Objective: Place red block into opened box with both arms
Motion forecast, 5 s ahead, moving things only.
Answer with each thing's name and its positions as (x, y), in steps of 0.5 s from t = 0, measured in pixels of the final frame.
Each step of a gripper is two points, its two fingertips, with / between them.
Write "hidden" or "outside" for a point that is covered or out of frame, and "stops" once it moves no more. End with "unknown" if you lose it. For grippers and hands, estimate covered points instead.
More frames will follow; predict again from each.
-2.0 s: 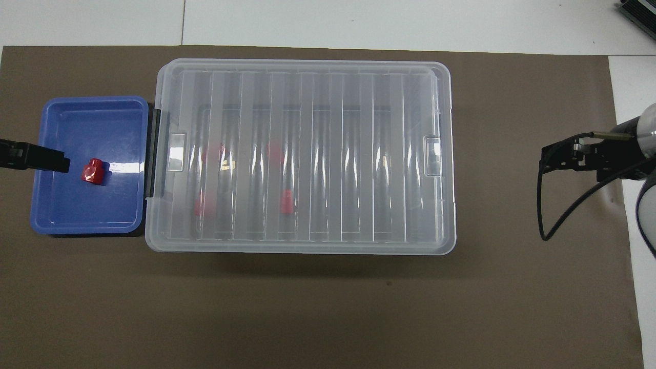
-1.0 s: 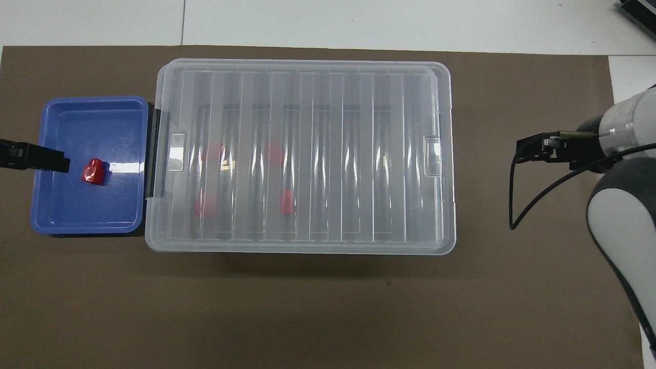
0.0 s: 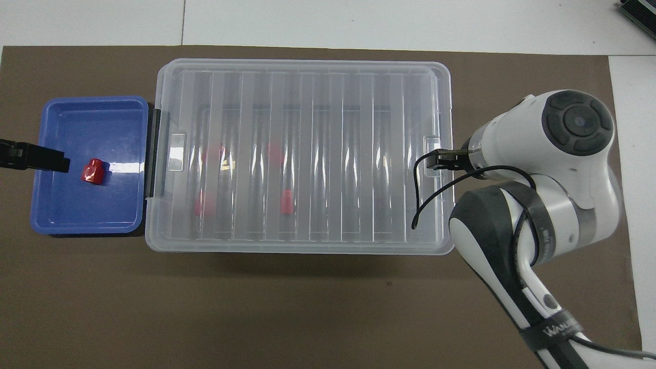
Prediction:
clear ribbed plastic lid: (302, 156) (309, 156) (327, 156) (357, 156) (386, 157) (404, 157) (411, 157) (416, 157) stops
red block: (94, 171) (94, 171) (94, 171) (94, 171) (94, 171) (94, 171) (95, 171) (94, 171) (89, 170) (72, 161) (139, 153)
robot's left gripper: (61, 164)/(3, 158) (60, 164)/(2, 159) (61, 164)/(3, 159) (28, 166)/outside (64, 160)/(15, 163) (101, 166)/(61, 164) (101, 170)/(63, 168) (100, 172)/(74, 172) (95, 173)/(82, 174) (78, 156)/(61, 159) (143, 146)/(126, 153)
robot's right gripper: (478, 166)/(438, 164) (481, 172)/(441, 170) (499, 176)/(460, 174) (532, 173)/(493, 177) (563, 171)/(524, 178) (582, 172)/(544, 180) (585, 172)/(546, 180) (592, 173)/(553, 180) (594, 170)/(552, 178) (578, 176)/(531, 175) (584, 169)/(532, 161)

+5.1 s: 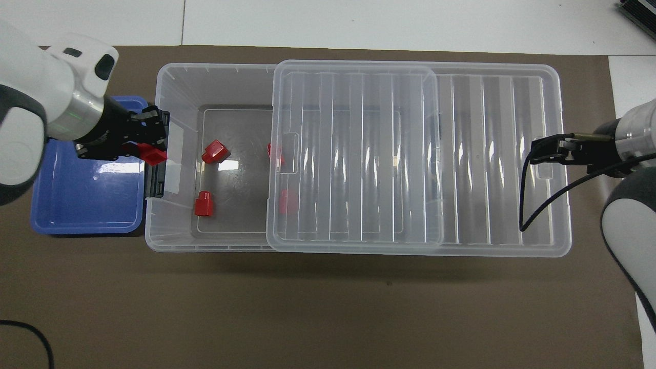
red block: (152, 152) (212, 162) (232, 169) (243, 172) stops
robot's left gripper: (165, 144)/(148, 151) (219, 156)/(204, 161) (251, 167)/(238, 171) (249, 169)/(237, 173) (249, 170)/(237, 173) (254, 168)/(228, 175) (243, 156)/(206, 167) (197, 140)/(150, 151) (68, 137)/(12, 136) (57, 145)/(0, 142) (32, 160)/outside
robot's right gripper: (589, 166)/(536, 158) (603, 171)/(548, 162) (599, 178)/(545, 169) (596, 178)/(542, 168) (601, 178)/(548, 168) (610, 172)/(557, 165) (618, 167)/(569, 158) (598, 165)/(579, 161) (590, 165)/(589, 165) (581, 167)/(581, 167) (560, 168)/(560, 168)

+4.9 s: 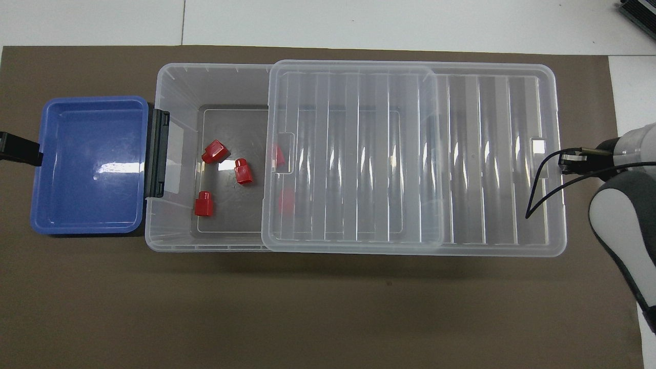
clear ribbed plastic lid: (413, 157) (378, 157) (338, 156) (311, 156) (302, 156) stops
robot's left gripper: (34, 158)/outside (64, 173)/(5, 166) (58, 174)/outside (54, 173)/outside (50, 173)/outside (49, 168)/outside stops
robot's right gripper: (564, 168)/(564, 168) (527, 168)/(527, 168) (489, 172)/(489, 172) (461, 179)/(461, 179) (461, 179)/(461, 179) (512, 179)/(509, 179) (572, 177)/(529, 170) (604, 169)/(551, 161) (606, 171)/(551, 163) (606, 180)/(551, 171) (605, 181)/(551, 173)

